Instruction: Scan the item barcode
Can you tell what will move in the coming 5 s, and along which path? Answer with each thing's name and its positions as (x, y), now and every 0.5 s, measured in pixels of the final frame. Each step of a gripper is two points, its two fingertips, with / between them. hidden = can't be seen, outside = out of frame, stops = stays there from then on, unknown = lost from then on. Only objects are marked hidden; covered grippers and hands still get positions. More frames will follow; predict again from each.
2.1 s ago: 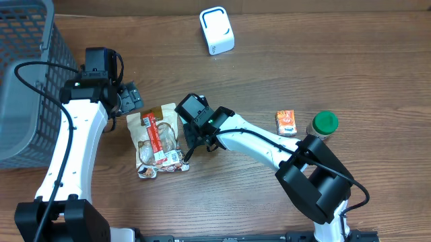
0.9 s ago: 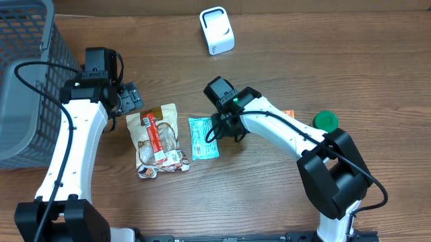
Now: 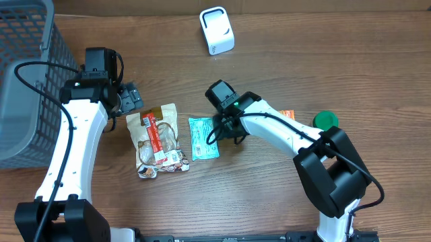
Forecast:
teal packet: (203, 138) (203, 138) (204, 139) (211, 141) (219, 143) stops
robot's left gripper: (99, 115)/(131, 101) (99, 115)/(131, 101) (99, 115)/(131, 101) (99, 115)/(131, 101) (93, 113)/(128, 103) (111, 98)/(145, 91) (195, 110)/(195, 110) (208, 138)/(209, 138) (203, 152)/(208, 152) (201, 153)/(211, 153) (177, 138)/(192, 135)
robot's right gripper: (221, 132)/(237, 129) (197, 110)/(197, 110) (201, 129)/(201, 129) (221, 133)/(221, 133) (247, 115)/(256, 115) (252, 116)/(264, 117) (236, 119)/(253, 119) (227, 130)/(244, 130) (228, 135)/(244, 137) (230, 138)/(244, 141) (213, 148)/(226, 151)

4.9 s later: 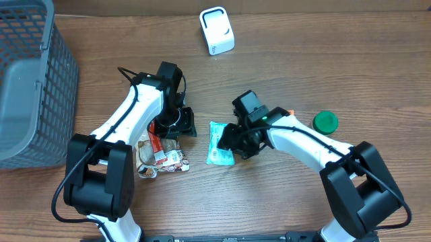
teal packet: (222, 144) (212, 141) (214, 142) (215, 142) (215, 142) (215, 142) (213, 142) (213, 138) (219, 109) (227, 74) hidden
robot's left gripper: (179, 138)/(194, 135) (177, 137)/(192, 136) (191, 139)/(202, 140) (193, 143)/(199, 143) (193, 143)/(199, 143) (188, 142)/(202, 142) (186, 133)/(201, 134) (170, 112)/(185, 113) (109, 61)/(139, 53) (92, 61)/(126, 52) (92, 61)/(126, 52)
robot's right gripper: (219, 147)/(232, 150) (214, 151)/(227, 154) (229, 134)/(244, 139) (227, 133)/(242, 137) (221, 137)/(230, 139) (223, 138)/(228, 139) (225, 139)/(225, 139) (224, 137)/(224, 137) (231, 105)/(231, 105) (244, 43)/(244, 43) outside

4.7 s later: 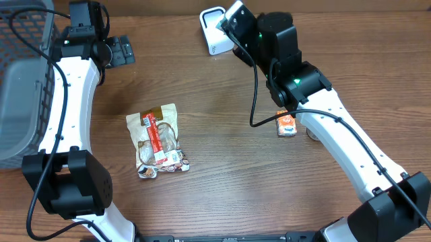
teal packet: hidden hidden (224, 21) (224, 27) (222, 29) (221, 27) (229, 36) (249, 105) (260, 134) stops
robot's right gripper: (244, 17)/(244, 17) outside (227, 21)/(227, 21) (226, 28)/(226, 28) (220, 37)/(220, 37) (222, 34)/(222, 34) (240, 8)/(240, 8) (259, 114)/(259, 114) (256, 128)/(276, 108) (247, 114)/(247, 114) (253, 132)/(253, 132)

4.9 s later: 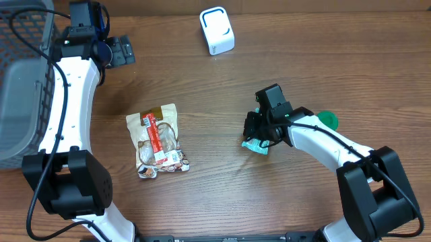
teal packet: (259, 132) (270, 132) (279, 132) stops
red stick packet: (154, 138) (154, 138) (154, 138) (154, 138) (154, 138) (155, 138) (156, 138) (166, 134) (187, 134) (198, 140) (204, 135)
beige and brown snack pouch: (157, 141) (157, 141) (157, 141) (157, 141) (157, 141) (157, 141) (157, 141) (160, 141) (166, 141) stops
robot's right gripper: (248, 130)/(248, 130) (272, 138)/(272, 138) (244, 102)/(250, 102) (171, 132)/(181, 128) (157, 152)/(166, 147) (156, 155)/(164, 150) (157, 155)/(165, 150) (166, 152)/(166, 152) (205, 158)/(205, 158) (218, 149)/(218, 149) (224, 144)/(224, 144)

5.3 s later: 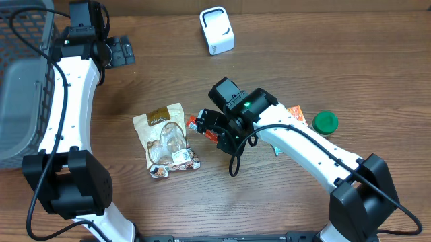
red stick packet: (207, 132) (204, 123) (201, 114) (198, 107) (196, 108) (196, 104) (197, 97) (195, 96) (191, 96) (198, 94) (202, 95)
robot's left gripper: (91, 61)/(126, 52) (113, 71)/(144, 61) (156, 95)/(174, 87) (167, 93)/(184, 87) (190, 90)/(195, 88) (189, 90)/(196, 88) (189, 88)/(195, 86) (192, 85)/(192, 85) (187, 84)/(187, 84) (193, 80)/(193, 80) (193, 79)/(193, 79)
robot's right gripper: (225, 145)/(225, 145) (223, 145)/(223, 145) (204, 145)/(204, 145) (203, 123)/(203, 123) (201, 125)/(201, 125) (199, 116)/(199, 116) (201, 114)/(201, 114) (198, 116)/(204, 111) (205, 109)/(211, 104) (205, 113)/(205, 108) (205, 111)/(205, 111)

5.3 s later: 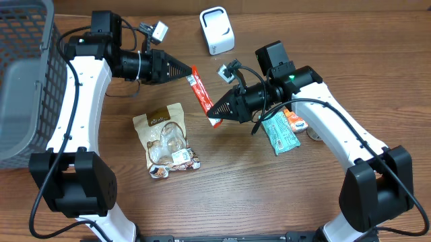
red stick packet: (204, 96) (215, 96) (230, 50) (241, 0) (231, 14) (233, 35) (234, 36) hidden hidden hidden (295, 131)
robot's left gripper: (189, 71)/(190, 70) (138, 78)/(166, 72) (115, 78)/(149, 73) stops
robot's right gripper: (209, 114)/(209, 114) (222, 110)/(222, 110) (238, 57)/(238, 57) (253, 4)/(253, 4) (244, 24)/(244, 24) (245, 37)/(245, 37) (246, 38)/(246, 38) (235, 34)/(235, 34) (254, 62)/(254, 62) (283, 120)/(283, 120) (274, 133)/(292, 128)

